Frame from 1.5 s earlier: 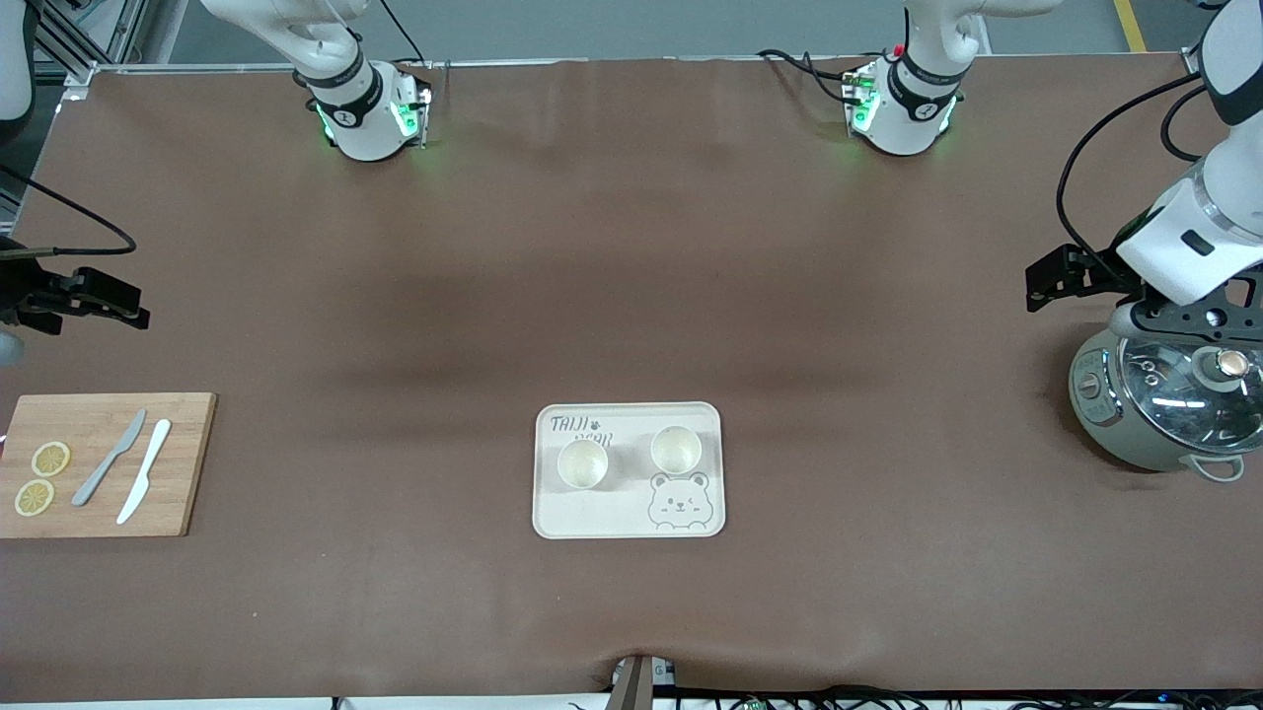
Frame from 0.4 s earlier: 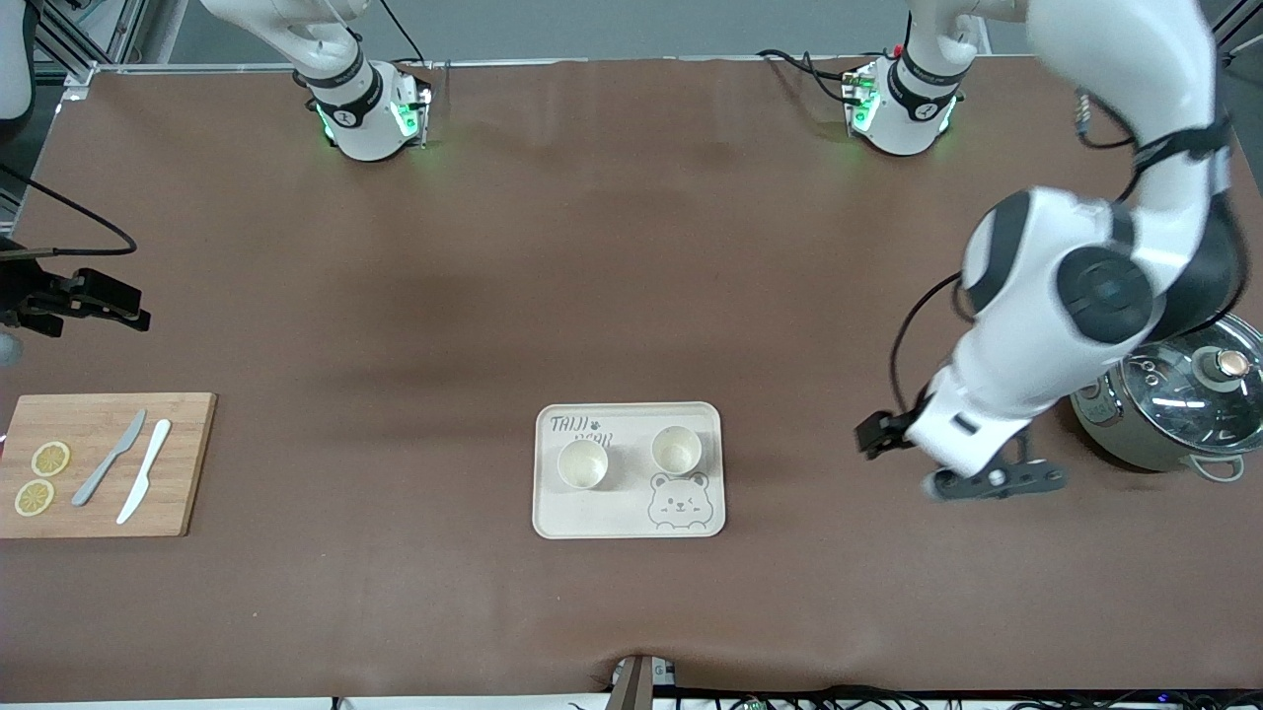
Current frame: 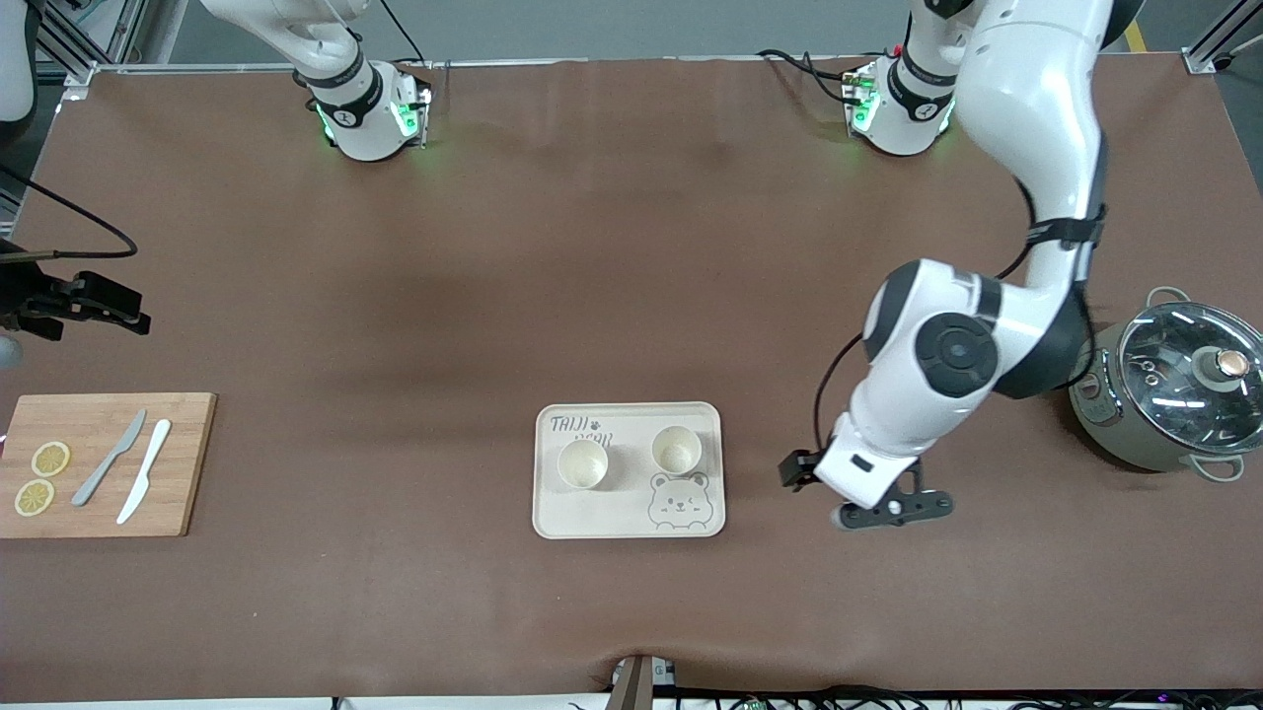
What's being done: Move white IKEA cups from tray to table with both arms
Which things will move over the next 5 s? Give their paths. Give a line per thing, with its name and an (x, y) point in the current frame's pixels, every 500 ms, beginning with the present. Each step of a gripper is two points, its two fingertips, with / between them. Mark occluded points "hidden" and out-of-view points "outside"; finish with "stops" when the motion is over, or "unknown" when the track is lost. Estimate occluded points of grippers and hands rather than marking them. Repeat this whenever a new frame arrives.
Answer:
white cup: (675, 450) (675, 450) (675, 450) (675, 450) (675, 450) (676, 451) (712, 445) (813, 416) (883, 383) (954, 350) (975, 350)
robot's left gripper: (794, 485)/(857, 477) (698, 472)/(756, 461) (680, 460)/(734, 446) (676, 455)/(729, 442) (679, 456)/(724, 444) (697, 455)/(703, 453) (706, 456)/(708, 456) (858, 410)/(861, 410) (971, 347)/(974, 347) (989, 339)/(991, 340) (990, 362)/(992, 362)
robot's right gripper: (65, 334)/(146, 328) (176, 383)/(247, 375) (308, 426)/(375, 426) (395, 429)/(458, 427) (447, 439)/(508, 437) (492, 438)/(550, 437) (511, 448)/(567, 447) (519, 454)/(573, 454) (528, 455)/(581, 455) (536, 453)/(589, 452) (539, 454)/(590, 453)

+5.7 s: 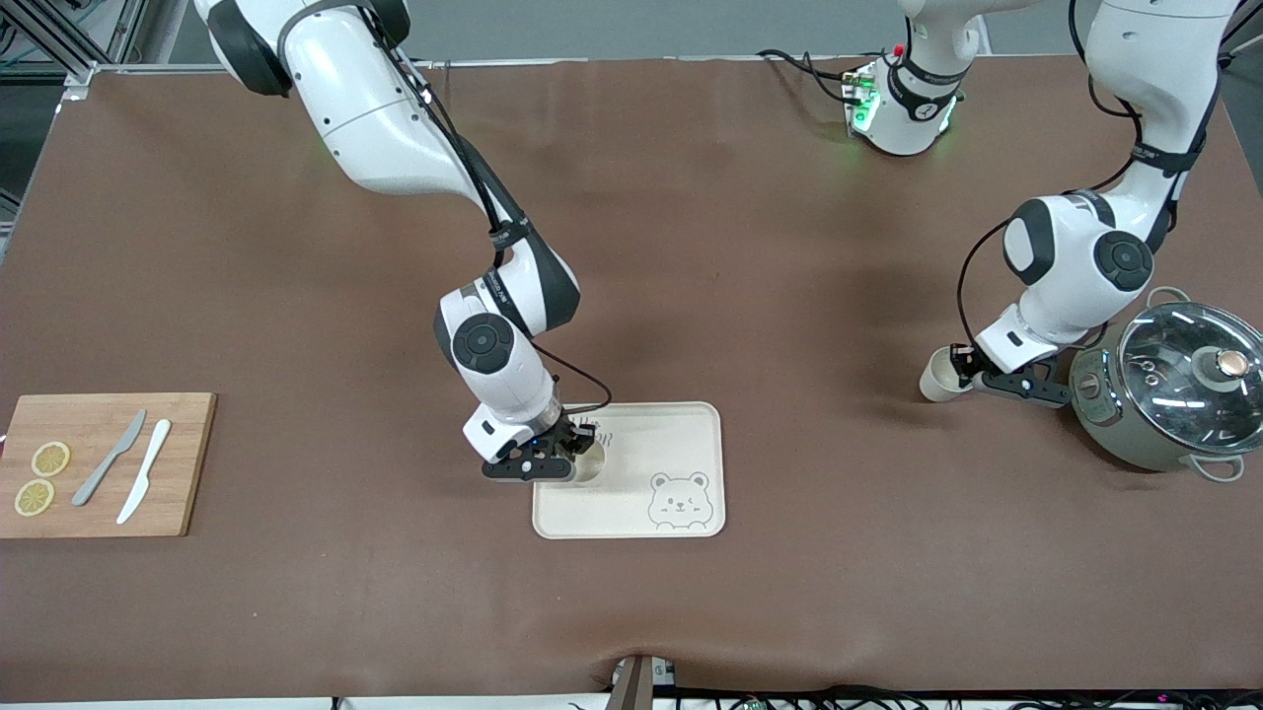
white cup: (580, 458) (582, 452) (582, 452) (522, 451) (463, 450) (388, 452) (329, 459) (313, 467) (298, 474) (297, 480) (306, 483)
robot's left gripper: (962, 384)/(964, 384) (942, 386)/(961, 390) (941, 375)/(993, 388) (1002, 387)/(1064, 393) (1044, 390)/(1115, 386) (1076, 342)/(1153, 338) (1079, 332)/(1160, 334) (1091, 316)/(1175, 324) (1083, 314)/(1167, 323) (1090, 305)/(1175, 311) (1078, 302)/(1165, 307)
robot's right gripper: (558, 456)/(574, 456) (565, 457)/(567, 457) (565, 457)/(567, 457) (547, 457)/(550, 457) (465, 460)/(467, 460) (361, 465)/(363, 464) (277, 474)/(279, 473) (266, 479)/(268, 478) (266, 491)/(268, 490) (280, 497)/(282, 496) (288, 498)/(289, 497)

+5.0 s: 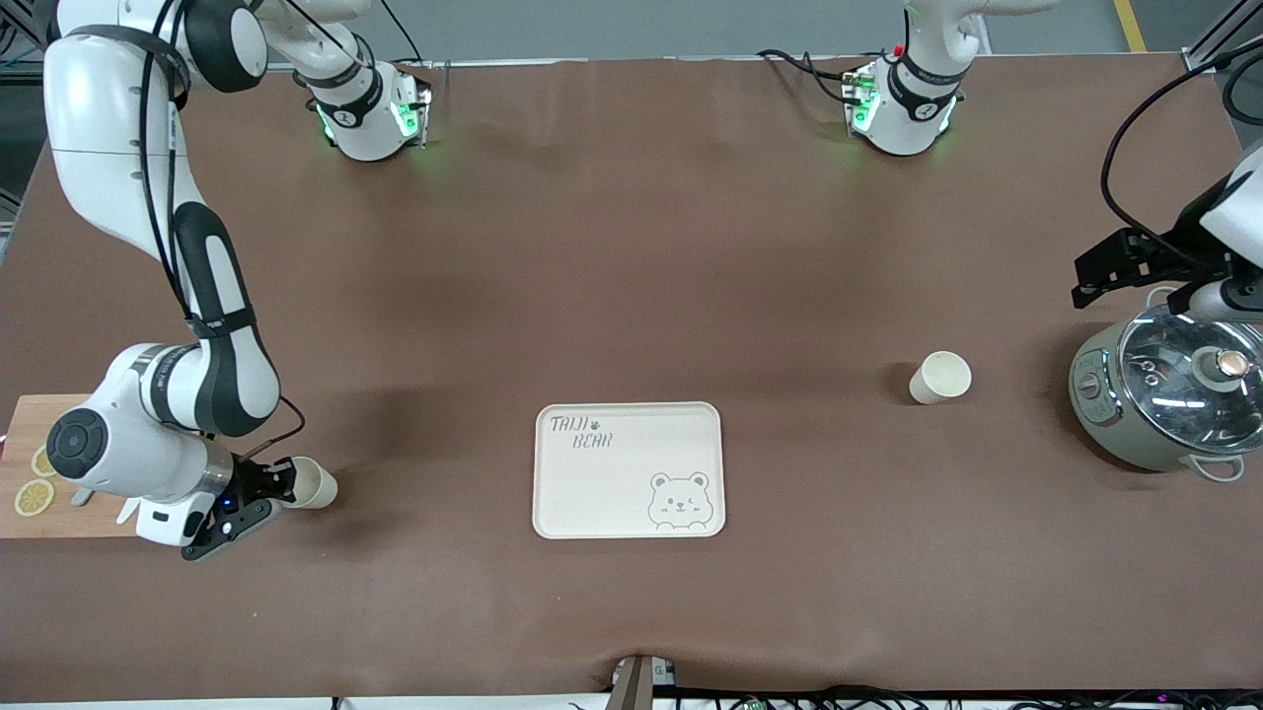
robot's left gripper: (1079, 302)/(1167, 307) (1072, 298)/(1160, 310) (1056, 291)/(1143, 307) (1056, 291)/(1143, 307) (1053, 293)/(1140, 309) (1055, 293)/(1141, 309) (1054, 293)/(1140, 310) (1054, 291)/(1140, 308) stops
robot's right gripper: (287, 498)/(289, 497) (290, 499)/(292, 498) (290, 502)/(293, 500) (271, 512)/(308, 489) (250, 527)/(302, 496) (243, 516)/(295, 482) (170, 454)/(233, 421) (74, 339)/(155, 323) (40, 305)/(124, 297) (31, 292)/(123, 284) (40, 289)/(125, 291)

